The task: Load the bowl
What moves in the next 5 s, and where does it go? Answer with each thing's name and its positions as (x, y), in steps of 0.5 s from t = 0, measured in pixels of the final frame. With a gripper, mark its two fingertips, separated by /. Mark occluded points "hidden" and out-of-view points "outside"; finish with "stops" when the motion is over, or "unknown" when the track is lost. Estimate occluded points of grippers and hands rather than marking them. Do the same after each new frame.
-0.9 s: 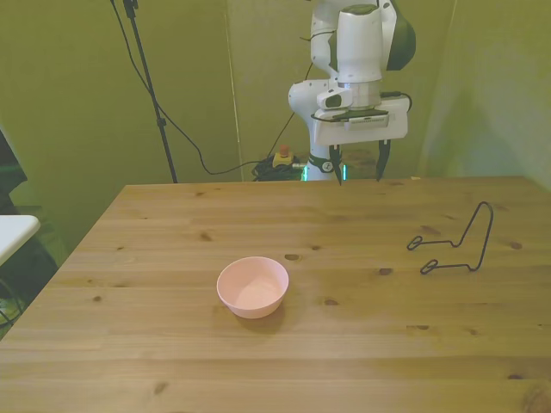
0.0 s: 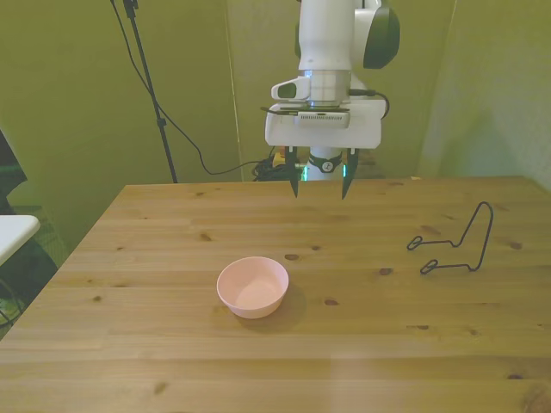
pink bowl: (252, 287) (252, 287) (252, 287) (252, 287) (253, 287) (255, 285) (287, 267) (348, 236) (405, 225) (438, 219) (451, 215)
gripper: (299, 192)/(340, 194) (262, 236)/(305, 242) (267, 267)/(311, 274) (265, 283)/(308, 292) (268, 287)/(301, 295) (278, 290)/(293, 293) (304, 271)/(305, 272) (390, 212)/(390, 212) (434, 211)/(434, 211) (461, 192)/(461, 192) (465, 191)/(465, 191)

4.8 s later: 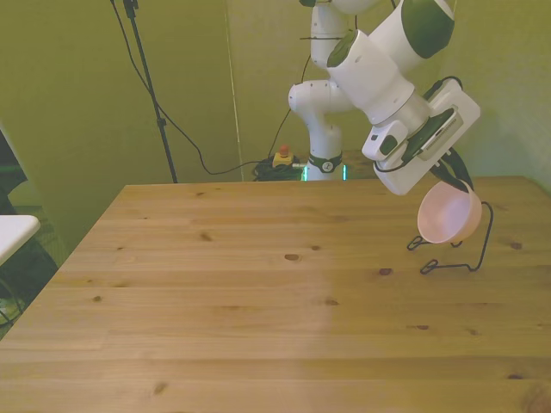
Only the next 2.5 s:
pink bowl: (449, 212) (455, 219) (460, 226) (458, 230) (456, 233) (455, 234)
gripper: (465, 188)/(465, 188) (467, 194)/(467, 194) (471, 200)/(471, 200) (470, 205)/(470, 205) (467, 208)/(467, 208) (469, 213)/(472, 208)

